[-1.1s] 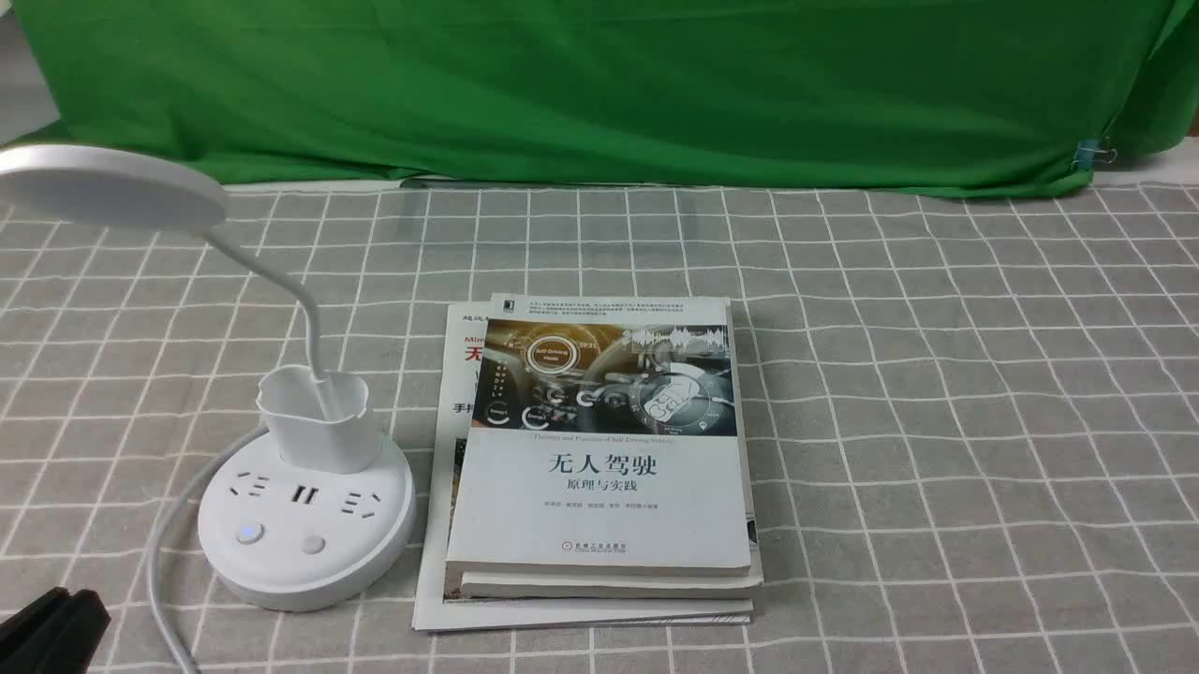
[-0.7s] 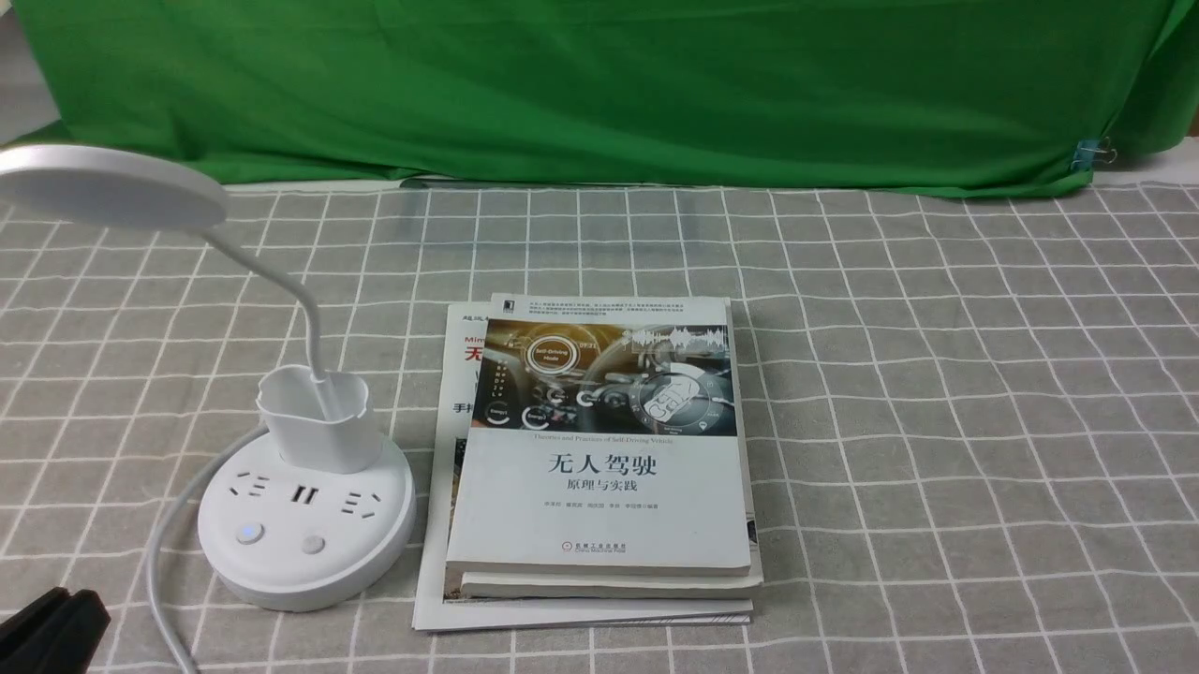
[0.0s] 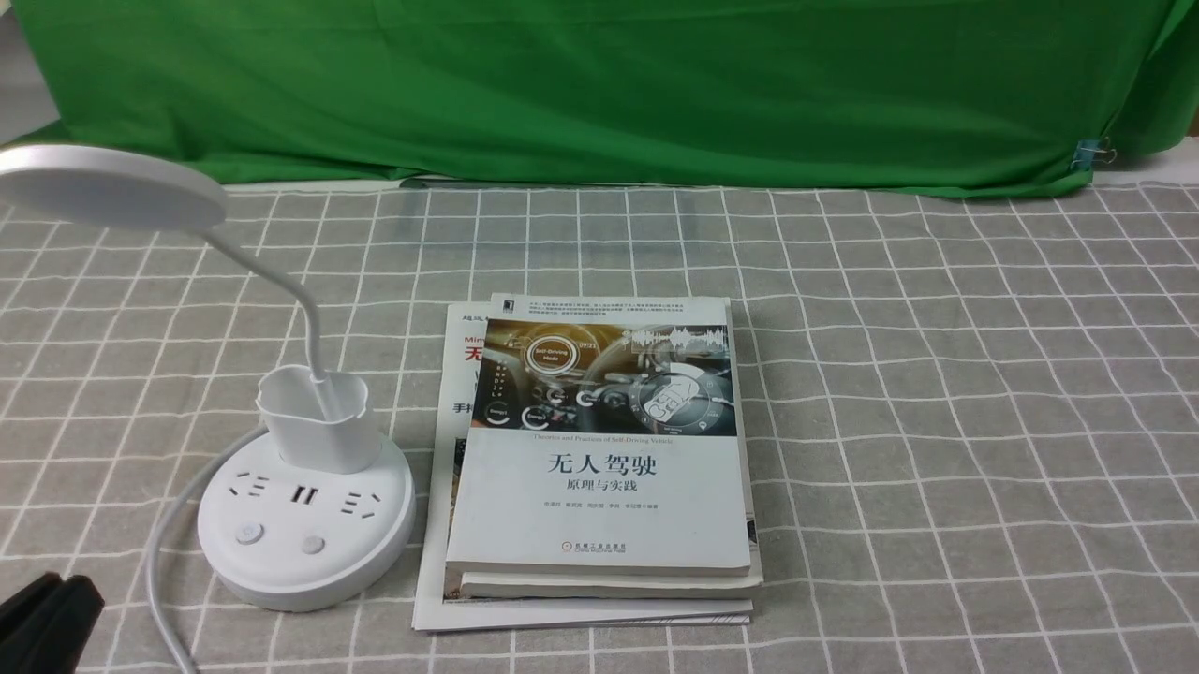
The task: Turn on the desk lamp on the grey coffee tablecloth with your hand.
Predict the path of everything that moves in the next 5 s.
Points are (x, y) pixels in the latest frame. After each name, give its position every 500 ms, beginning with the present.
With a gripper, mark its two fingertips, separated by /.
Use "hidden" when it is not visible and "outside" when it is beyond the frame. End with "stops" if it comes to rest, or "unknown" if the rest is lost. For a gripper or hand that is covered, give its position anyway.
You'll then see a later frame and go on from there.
robot's left gripper: (64, 594)/(80, 597) (1, 519)/(22, 522) outside (184, 525)/(204, 525) (279, 522)/(282, 523) (314, 518)/(317, 518) (319, 529)/(321, 530) (321, 530)/(323, 531) (268, 558)/(270, 559) (113, 516)/(117, 517) (62, 525)/(67, 526)

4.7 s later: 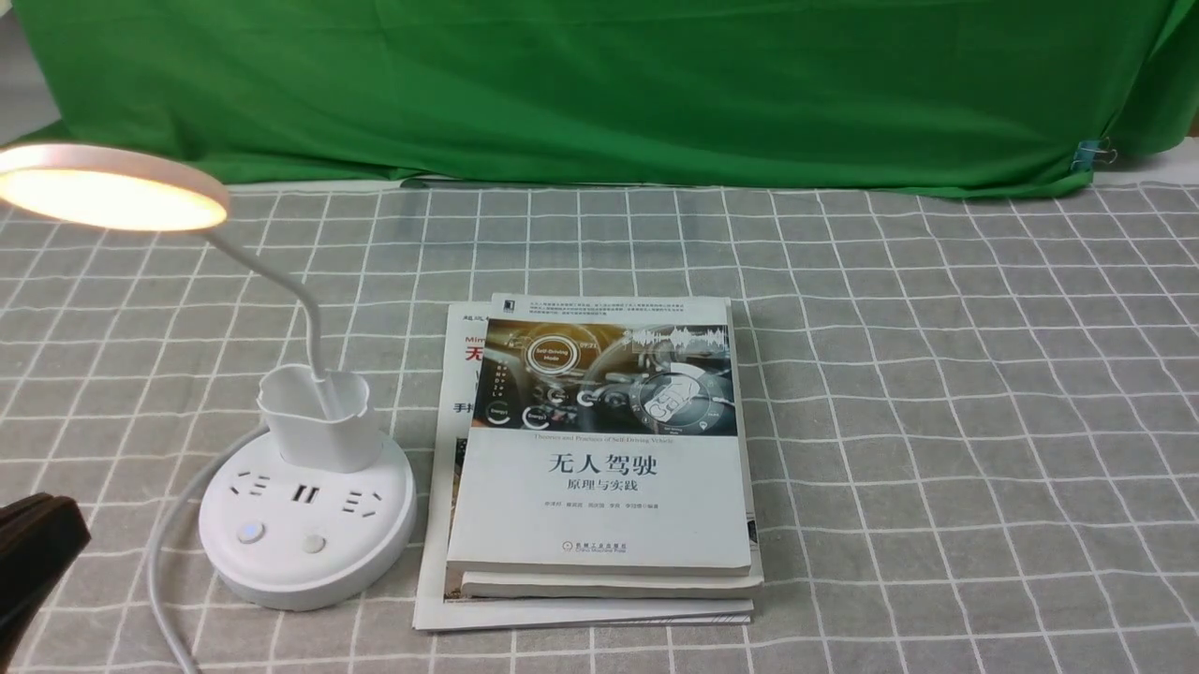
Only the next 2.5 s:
robot's left gripper: (64, 524)/(68, 525) (63, 525)/(67, 526) (63, 556)/(67, 557) (29, 606)/(34, 606) stops

